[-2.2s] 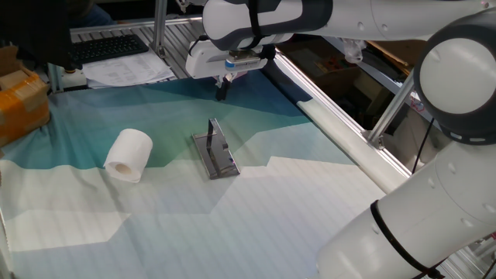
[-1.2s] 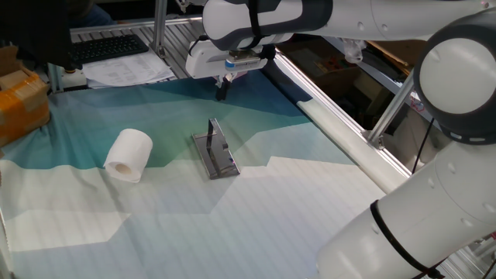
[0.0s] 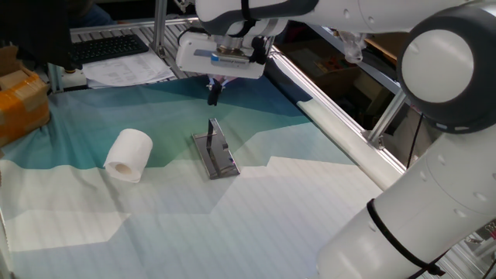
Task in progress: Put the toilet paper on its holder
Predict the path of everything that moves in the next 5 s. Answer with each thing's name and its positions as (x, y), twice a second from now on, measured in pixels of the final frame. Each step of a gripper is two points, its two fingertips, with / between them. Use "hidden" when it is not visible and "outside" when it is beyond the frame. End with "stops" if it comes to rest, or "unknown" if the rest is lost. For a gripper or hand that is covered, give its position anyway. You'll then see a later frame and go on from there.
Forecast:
gripper: (213, 104)/(213, 104) (206, 109)/(206, 109) (204, 112)/(204, 112) (205, 112)/(205, 112) (205, 113)/(205, 113) (199, 118)/(199, 118) (188, 123)/(188, 123) (171, 130)/(171, 130) (154, 138)/(154, 138) (147, 140)/(147, 140) (145, 140)/(145, 140)

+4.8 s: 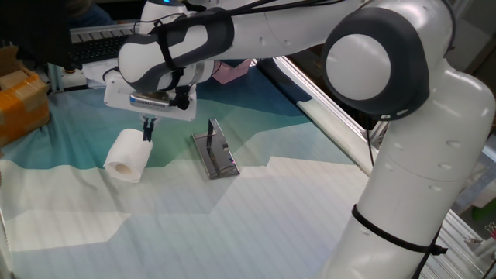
gripper: (147, 140)/(147, 140) (145, 140)/(145, 140) (146, 140)/(146, 140) (146, 140)/(146, 140) (145, 140)/(145, 140) (139, 142)/(139, 142) (130, 144)/(130, 144) stops

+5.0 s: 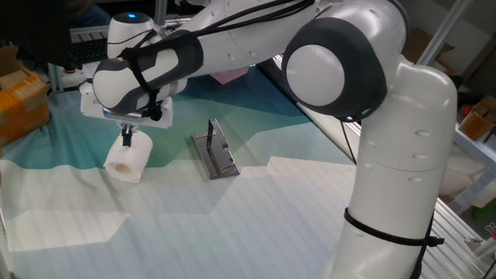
gripper: (127, 145)/(127, 145) (126, 145)/(126, 145) (126, 145)/(126, 145) (126, 145)/(126, 145) (126, 145)/(126, 145) (139, 149)/(106, 144) (137, 150)/(104, 144) (141, 151)/(108, 146) (144, 149)/(111, 145) (143, 151)/(111, 146) (140, 153)/(108, 148)

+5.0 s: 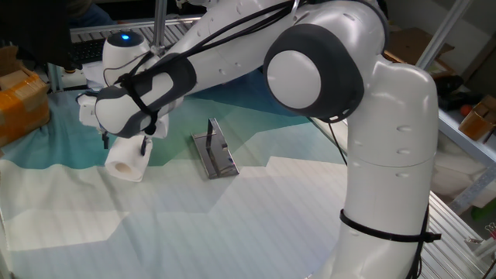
white toilet paper roll: (129, 156) (129, 155) (129, 155) (128, 154) (128, 154) (134, 150) (144, 146) (153, 144) (156, 144) stops
gripper: (140, 153)/(108, 148) (142, 153)/(110, 150) (142, 153)/(110, 149) (142, 153)/(110, 149) (142, 153)/(110, 149) (142, 149)/(120, 147) (154, 143)/(132, 141) (165, 141)/(143, 141) stops

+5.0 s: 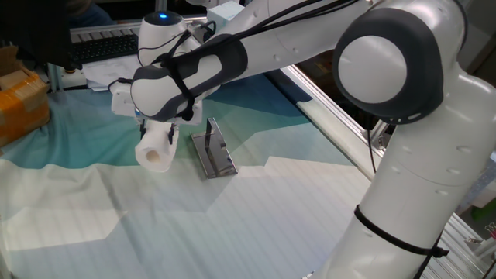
white toilet paper roll: (157, 144) (160, 147) (169, 155) (182, 160) (197, 162) (204, 163) (209, 164) (211, 165) (212, 165) (216, 164) (219, 163)
gripper: (168, 142)/(145, 139) (170, 144)/(147, 142) (180, 154)/(157, 152) (197, 157)/(174, 157) (207, 159)/(185, 159) (214, 161)/(193, 162) (219, 161)/(198, 163) (220, 161)/(200, 163) (221, 161)/(200, 163) (228, 159)/(207, 161) (228, 158)/(208, 161)

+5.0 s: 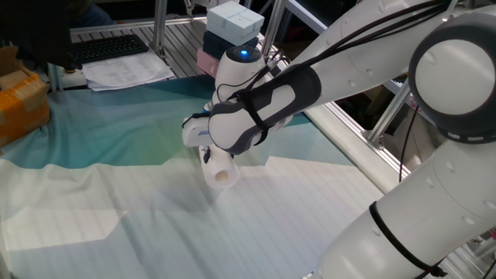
white toilet paper roll: (219, 163) (219, 163) (219, 163) (221, 164) (222, 165) (224, 164) (226, 164) (228, 163) (227, 160) (225, 155) (222, 148)
gripper: (228, 158)/(208, 161) (228, 158)/(208, 162) (228, 158)/(208, 162) (228, 160)/(208, 161) (229, 161)/(208, 161) (234, 162)/(213, 162) (237, 160)/(216, 160) (237, 159)/(217, 160) (236, 156)/(216, 157) (234, 151)/(215, 153) (231, 142)/(212, 144)

